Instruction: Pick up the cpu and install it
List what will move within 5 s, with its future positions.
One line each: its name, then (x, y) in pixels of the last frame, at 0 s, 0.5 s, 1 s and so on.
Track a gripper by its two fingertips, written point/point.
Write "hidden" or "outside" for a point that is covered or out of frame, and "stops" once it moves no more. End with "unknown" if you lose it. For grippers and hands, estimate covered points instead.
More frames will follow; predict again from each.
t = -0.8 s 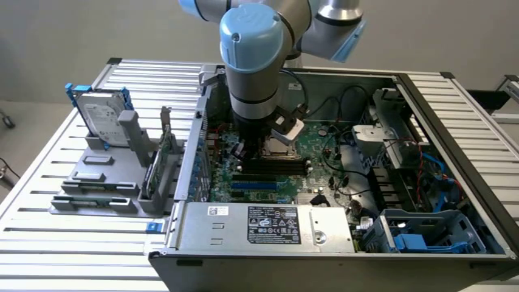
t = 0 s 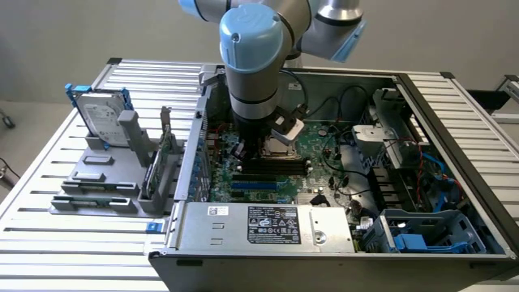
gripper: (258, 155)/(258, 155) (258, 152)/(258, 152) (259, 147)/(259, 147) (258, 143)/(258, 143) (257, 140)/(257, 139) (256, 137)/(256, 137) (255, 136)/(255, 136) stops

